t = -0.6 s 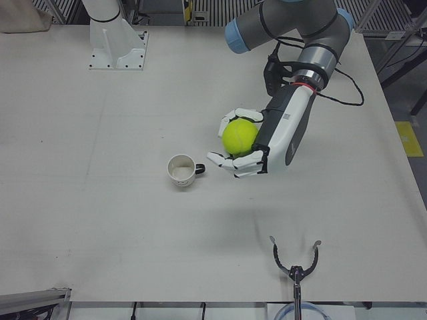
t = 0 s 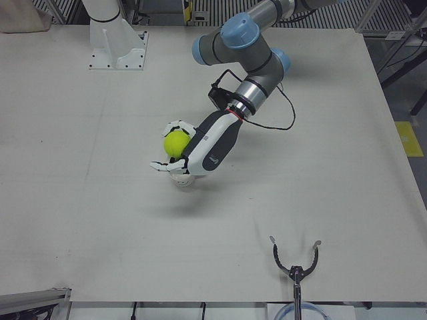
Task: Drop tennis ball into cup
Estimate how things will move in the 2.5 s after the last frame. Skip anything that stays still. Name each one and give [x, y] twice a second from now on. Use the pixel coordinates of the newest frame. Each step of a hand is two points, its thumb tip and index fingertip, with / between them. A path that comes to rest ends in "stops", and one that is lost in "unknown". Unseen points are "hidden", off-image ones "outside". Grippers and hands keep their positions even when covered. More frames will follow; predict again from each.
yellow tennis ball: [177, 144] [176, 146] hidden hidden hidden [183, 173]
five-fingered robot hand: [163, 136]/[151, 164] [163, 138]/[150, 166] [161, 130]/[152, 176] [159, 120]/[154, 187] [171, 114]/[179, 204] [206, 112]/[240, 229]

